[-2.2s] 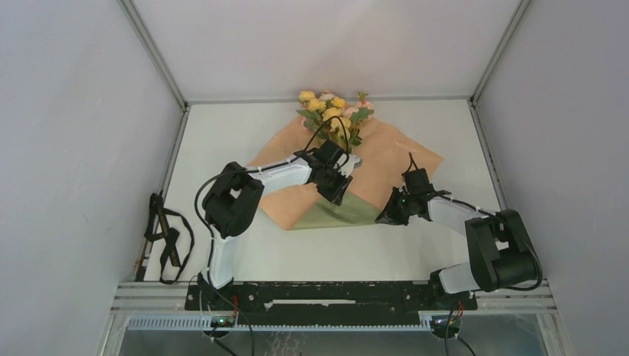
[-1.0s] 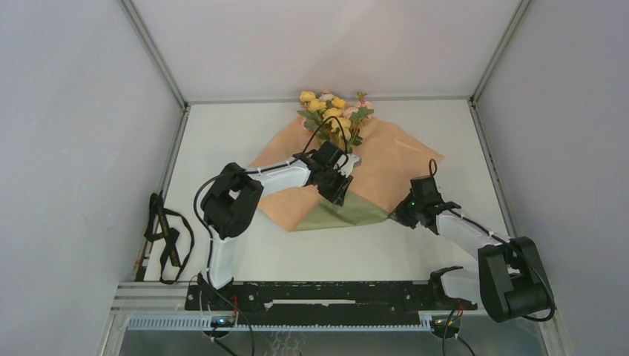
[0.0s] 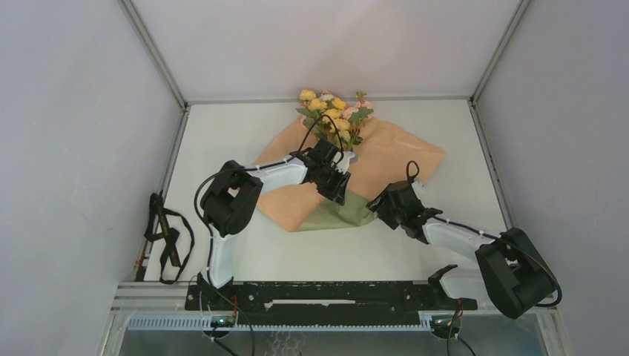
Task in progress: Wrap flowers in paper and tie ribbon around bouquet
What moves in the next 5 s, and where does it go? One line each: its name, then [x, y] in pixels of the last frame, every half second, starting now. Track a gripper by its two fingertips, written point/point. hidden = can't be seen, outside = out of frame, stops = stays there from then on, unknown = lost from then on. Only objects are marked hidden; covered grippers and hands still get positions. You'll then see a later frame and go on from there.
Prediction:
green and orange wrapping paper: [343, 175] [343, 175] [344, 175] [344, 175] [344, 175] [345, 175] [345, 175] [345, 175] [344, 175] [338, 173] [326, 170]
robot's right gripper: [369, 206]/[380, 215] [375, 215]/[387, 223] [370, 210]/[370, 210] [400, 210]/[400, 210] [375, 211]/[375, 211] [400, 218]/[400, 218] [388, 221]/[395, 230] [375, 218]/[380, 225] [380, 221]/[380, 221] [380, 211]/[380, 211] [354, 207]/[354, 207]

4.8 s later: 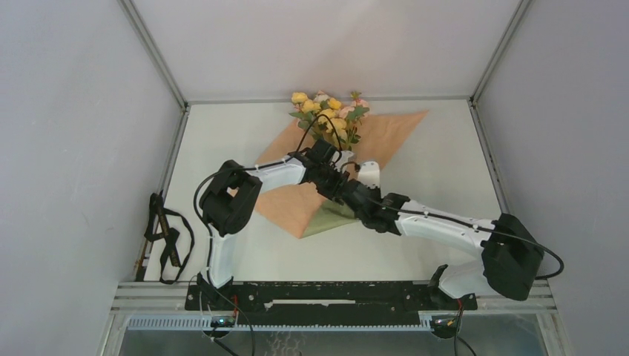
green and orange wrapping paper: [330, 170] [318, 169] [309, 168] [306, 167] [305, 168] [304, 169] [303, 171] [303, 171] [303, 171] [302, 183] [304, 188]
robot's left gripper: [338, 200]/[343, 203] [337, 199]/[341, 201] [314, 188]/[323, 190] [275, 159]/[291, 154] [319, 179]/[320, 179] [303, 189]/[303, 189] [303, 188]/[303, 188] [299, 187]/[299, 187] [299, 187]/[299, 187] [301, 193]/[301, 193] [309, 203]/[309, 203]
robot's right gripper: [365, 204]/[365, 204] [342, 213]/[342, 213] [335, 223]/[335, 223] [334, 223]/[334, 223] [333, 223]/[333, 223] [328, 235]/[336, 224] [320, 207]/[324, 205] [335, 226]/[346, 223] [329, 210]/[331, 211] [343, 221]/[343, 221] [354, 232]/[357, 232]

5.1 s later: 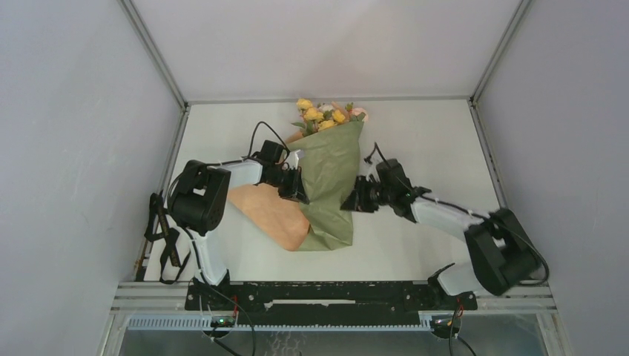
green and orange wrapping paper: [305, 188] [305, 188] [305, 188] [303, 187] [304, 182] [304, 175] [304, 173] [305, 174] [306, 174] [308, 174] [318, 170]
robot's left gripper: [309, 203]/[309, 203] [308, 202]/[308, 202] [288, 180]/[298, 184] [327, 208]/[331, 221] [327, 224]/[328, 239] [333, 230]/[332, 243] [330, 228]/[331, 242] [300, 202]/[307, 211] [246, 209]/[261, 196] [265, 201]/[274, 190] [276, 198]/[276, 198]
robot's right gripper: [343, 208]/[347, 208] [347, 177]/[357, 181] [348, 179]/[348, 179] [345, 180]/[345, 180] [351, 177]/[351, 177] [369, 141]/[375, 145] [342, 173]/[342, 173] [331, 198]/[331, 198] [327, 199]/[327, 199] [326, 199]/[326, 199] [319, 201]/[319, 201]

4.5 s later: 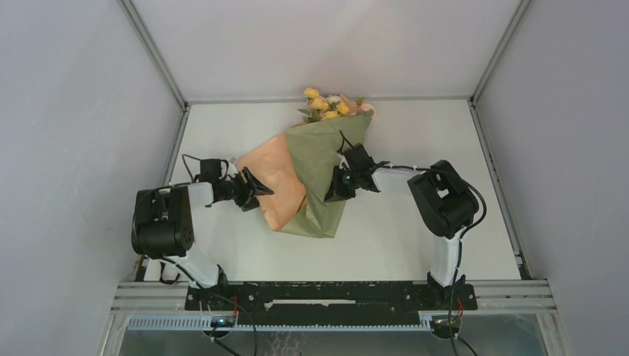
yellow and pink flowers: [333, 133] [335, 133] [336, 133] [336, 133] [337, 133] [338, 135] [338, 136] [338, 136] [338, 136] [340, 136] [346, 136]
green and orange wrapping paper: [308, 174] [319, 169] [331, 169] [338, 171] [339, 171] [340, 172] stops
robot's left gripper: [266, 202]/[273, 192] [278, 197]/[278, 197] [330, 178]/[330, 178] [332, 189]/[332, 189] [343, 193]/[343, 193] [350, 200]/[350, 200] [348, 206]/[348, 206] [347, 206]/[347, 206] [347, 207]/[347, 207] [344, 207]/[345, 209] [348, 201]/[351, 209]
robot's right gripper: [326, 200]/[326, 200] [319, 202]/[319, 202] [318, 206]/[318, 206] [332, 196]/[332, 196] [346, 195]/[346, 195] [351, 199]/[351, 199] [380, 170]/[384, 175] [359, 128]/[374, 131] [342, 151]/[360, 152] [361, 160]/[361, 160] [372, 164]/[372, 164]

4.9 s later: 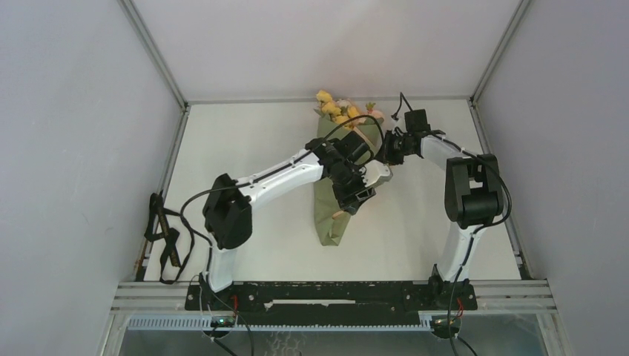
yellow and pink flowers: [346, 136] [345, 138] [345, 139] [345, 140] [344, 141] [344, 141] [340, 142] [337, 143] [334, 144] [338, 145] [341, 147]
green and orange wrapping paper: [344, 173] [344, 176] [344, 177] [343, 178] [346, 180] [344, 180] [340, 181] [337, 182] [334, 183] [339, 185] [344, 186]
robot's left gripper: [350, 199]/[354, 213] [330, 208]/[331, 210] [337, 238]/[337, 244] [345, 213]/[347, 227] [340, 226]/[342, 240] [341, 226]/[342, 240] [337, 224]/[339, 238] [257, 168]/[275, 184] [187, 252]/[211, 251] [195, 251]/[195, 251] [283, 184]/[283, 184]
robot's right gripper: [372, 163]/[372, 163] [372, 163]/[372, 163] [370, 166]/[370, 166] [370, 167]/[370, 167] [376, 159]/[395, 165] [360, 181]/[378, 191] [346, 181]/[346, 181] [349, 180]/[349, 180] [351, 182]/[351, 182] [351, 182]/[351, 182] [359, 182]/[359, 182]

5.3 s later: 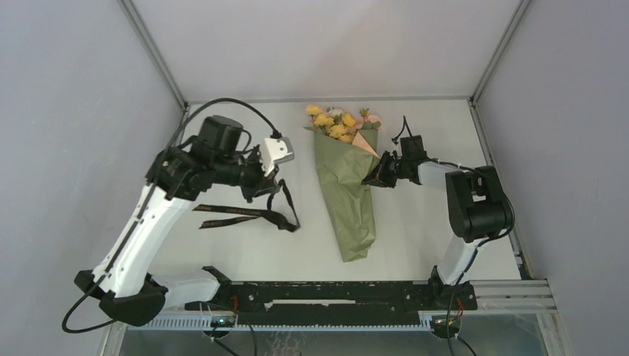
yellow and pink flowers: [343, 148] [343, 148] [343, 148] [343, 148] [343, 148] [343, 148] [344, 146] [350, 138] [347, 127] [339, 132] [332, 141]
green and orange wrapping paper: [347, 187] [348, 187] [348, 187] [346, 187] [344, 187] [345, 187] [346, 185] [348, 174] [341, 156] [336, 164] [332, 179]
black ribbon: [258, 211] [285, 224] [281, 242] [281, 242] [281, 242] [281, 240] [281, 226] [279, 210] [290, 217] [311, 220] [310, 214]
robot's left gripper: [281, 188]/[281, 188] [316, 247]/[316, 247] [256, 222]/[265, 245] [208, 193]/[228, 200] [214, 193]/[220, 211] [210, 207]/[210, 209] [281, 95]/[281, 95] [240, 92]/[240, 92] [324, 241]/[324, 241] [393, 185]/[392, 191] [380, 184]/[375, 220]
robot's right gripper: [363, 182]/[363, 182] [366, 181]/[366, 181] [366, 182]/[366, 182] [362, 182]/[362, 182] [360, 182]/[360, 182] [361, 181]/[361, 181] [366, 178]/[366, 178] [365, 167]/[365, 167] [351, 143]/[351, 143] [346, 153]/[346, 153] [343, 163]/[343, 163]

